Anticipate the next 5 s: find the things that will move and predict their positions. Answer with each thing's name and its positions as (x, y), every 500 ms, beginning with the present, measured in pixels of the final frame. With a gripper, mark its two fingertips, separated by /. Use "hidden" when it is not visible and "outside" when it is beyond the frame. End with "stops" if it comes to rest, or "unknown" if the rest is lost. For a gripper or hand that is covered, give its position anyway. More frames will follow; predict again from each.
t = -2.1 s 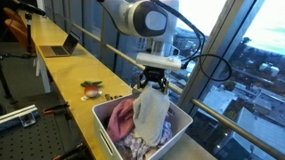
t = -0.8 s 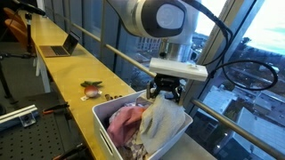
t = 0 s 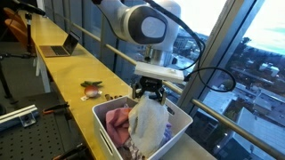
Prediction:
gripper: (146, 107)/(145, 107) (151, 102)/(141, 100) (147, 77)/(128, 75) (123, 73)/(107, 72) (113, 86)/(99, 85) (109, 96)/(94, 96) (109, 95)/(94, 96) (117, 93)/(103, 95) (121, 96)/(107, 98) (120, 101)/(106, 102) (118, 104)/(104, 104)

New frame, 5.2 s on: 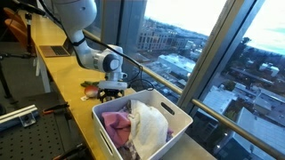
brown plush animal: (108, 107) (108, 108) (108, 107) (107, 105) (113, 93) (124, 76) (129, 83) (134, 92) (138, 100) (144, 106) (149, 113)
gripper: (118, 105)/(103, 105) (118, 109)/(105, 108) (114, 109)/(109, 109) (111, 109)/(109, 109) (118, 93)/(115, 93) (131, 73)/(128, 73) (134, 81)/(131, 81) (136, 92)/(132, 92) (149, 98)/(142, 97) (162, 86)/(143, 84) (131, 75)/(114, 74)

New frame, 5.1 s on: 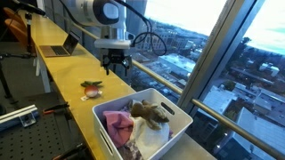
red plush radish with green leaves: (91, 89) (91, 89) (91, 89) (91, 89) (91, 89) (91, 90) (91, 91) (96, 88) (112, 79) (127, 70) (140, 61)
gripper: (126, 76)/(109, 75) (99, 83)/(84, 81) (94, 88)/(79, 87) (98, 88)/(84, 87) (104, 89)/(90, 87) (99, 95)/(86, 92) (96, 96)/(87, 93) (95, 95)/(92, 95) (109, 92)/(107, 91) (132, 71)/(129, 71) (143, 62)/(140, 62)

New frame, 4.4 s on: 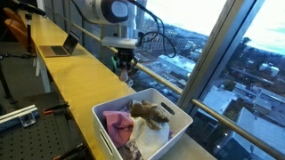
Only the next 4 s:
brown plush animal: (150, 113) (150, 113) (150, 113) (150, 113) (153, 109) (155, 104) stops
red plush radish with green leaves: (124, 72) (139, 60) (144, 66) (152, 76) hidden hidden hidden hidden hidden
gripper: (128, 76)/(125, 76) (142, 61)/(139, 61) (148, 68)/(144, 68) (157, 78)/(153, 78) (165, 79)/(152, 78) (165, 74)/(145, 73) (148, 73)/(129, 71) stops

